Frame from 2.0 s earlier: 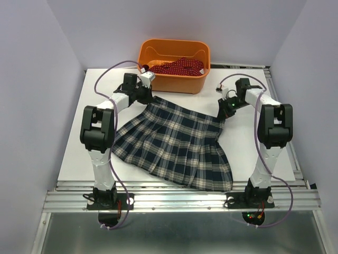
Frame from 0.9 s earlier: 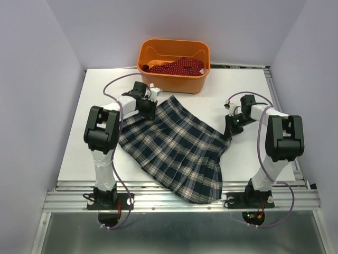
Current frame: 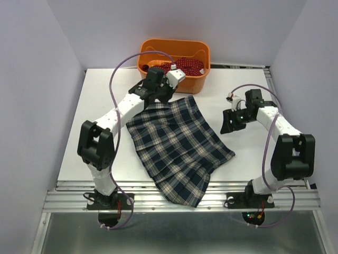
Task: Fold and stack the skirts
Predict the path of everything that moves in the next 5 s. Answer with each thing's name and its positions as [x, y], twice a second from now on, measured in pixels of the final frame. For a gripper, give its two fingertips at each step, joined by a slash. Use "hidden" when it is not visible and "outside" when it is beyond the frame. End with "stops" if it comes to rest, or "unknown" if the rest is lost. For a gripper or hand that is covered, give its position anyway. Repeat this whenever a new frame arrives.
navy plaid skirt: [178, 148] [178, 148] [172, 146] [170, 146] [171, 141] [174, 133] [176, 130] [177, 129] [177, 127] [178, 124] [177, 123]
robot's left gripper: [170, 95]/[172, 98] [184, 107]/[184, 107] [190, 101]/[192, 103] [169, 94]/[174, 102] [152, 132]/[157, 136] [167, 111]/[171, 115] [155, 102]/[163, 112] [148, 150]/[152, 166] [149, 163]/[149, 179] [147, 164]/[147, 164] [145, 148]/[145, 148]
robot's right gripper: [221, 133]/[228, 131] [217, 141]/[224, 140] [206, 146]/[212, 147] [214, 133]/[222, 127] [209, 146]/[214, 138] [210, 152]/[215, 144] [209, 142]/[216, 129] [210, 166]/[213, 151] [212, 164]/[213, 151] [213, 157]/[213, 157] [211, 149]/[211, 149]

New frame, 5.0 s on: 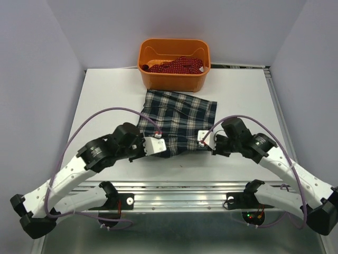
navy plaid skirt: [177, 123] [170, 138] [168, 136] [170, 132] [169, 130] [169, 130] [170, 130] stops
robot's left gripper: [145, 148]/[145, 148] [140, 139]/[140, 139] [142, 106]/[142, 106] [152, 98]/[152, 98] [150, 94]/[153, 99] [137, 91]/[147, 101] [144, 133]/[146, 136] [153, 106]/[155, 109] [138, 88]/[152, 99] [154, 124]/[161, 124] [156, 118]/[160, 117]
robot's right gripper: [211, 149]/[211, 149] [211, 152]/[211, 151] [211, 135]/[211, 135] [213, 125]/[213, 125] [209, 128]/[212, 121] [206, 114]/[211, 109] [208, 132]/[209, 132] [202, 151]/[203, 151] [191, 129]/[199, 126] [180, 122]/[185, 122] [182, 133]/[187, 134]

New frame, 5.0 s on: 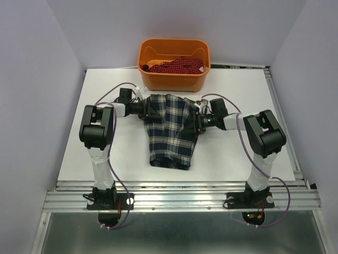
navy plaid skirt: [172, 129] [172, 129] [173, 128] [173, 128] [173, 128] [173, 128] [173, 128] [173, 128] [173, 128] [173, 129] [174, 136]
robot's left gripper: [156, 118]/[160, 117] [137, 97]/[149, 108] [132, 109]/[145, 115] [134, 111]/[146, 116] [134, 112]/[146, 119] [139, 134]/[144, 150] [158, 153]/[155, 169] [163, 155]/[159, 168] [167, 152]/[164, 165] [167, 157]/[166, 162] [171, 163]/[171, 163]
robot's right gripper: [182, 133]/[187, 134] [180, 135]/[185, 126] [174, 169]/[176, 154] [180, 179]/[181, 164] [169, 168]/[171, 154] [180, 135]/[186, 127] [173, 144]/[178, 138] [173, 146]/[177, 141] [173, 146]/[178, 141] [173, 145]/[177, 141] [174, 142]/[179, 137]

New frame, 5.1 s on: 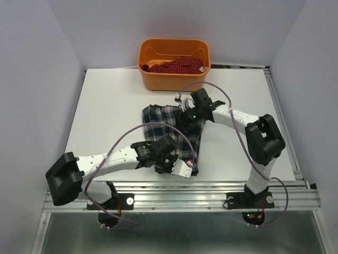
navy plaid skirt: [174, 138] [179, 146] [180, 149] [180, 149] [180, 147] [180, 147] [180, 146] [180, 144] [180, 144] [179, 141] [179, 133]
robot's left gripper: [171, 168]/[171, 168] [174, 175]/[174, 175] [179, 160]/[179, 160] [178, 139]/[178, 139] [179, 133]/[179, 133] [178, 135]/[178, 136] [179, 127]/[179, 134] [183, 104]/[184, 115] [174, 135]/[175, 136] [173, 126]/[175, 125] [166, 110]/[174, 111]
robot's right gripper: [174, 134]/[180, 128] [175, 122]/[181, 119] [176, 134]/[178, 132] [177, 138]/[178, 137] [177, 139]/[178, 138] [177, 136]/[179, 135] [180, 125]/[185, 122] [192, 107]/[198, 105] [190, 121]/[193, 121] [183, 133]/[187, 134] [186, 117]/[193, 116]

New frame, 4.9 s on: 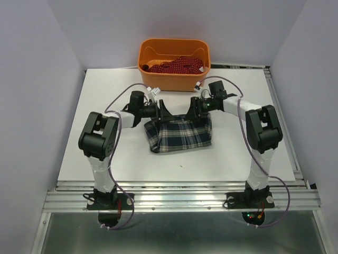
navy plaid skirt: [179, 133] [179, 133] [185, 131] [212, 121] [230, 105] [237, 95] [236, 88] [236, 83] stops
robot's left gripper: [170, 119]/[175, 118] [130, 80]/[148, 83] [117, 95]/[136, 96] [118, 96]/[137, 97] [126, 100]/[143, 103] [127, 101]/[144, 104] [128, 101]/[144, 105] [126, 91]/[143, 96] [122, 107]/[139, 114] [119, 111]/[136, 118] [120, 110]/[137, 117]
robot's right gripper: [184, 119]/[190, 119] [169, 120]/[183, 112] [177, 137]/[191, 131] [211, 124]/[226, 122] [234, 112]/[250, 110] [234, 94]/[249, 91] [234, 87]/[248, 85] [242, 60]/[259, 57] [234, 116]/[249, 113] [231, 114]/[246, 112] [212, 75]/[227, 72]

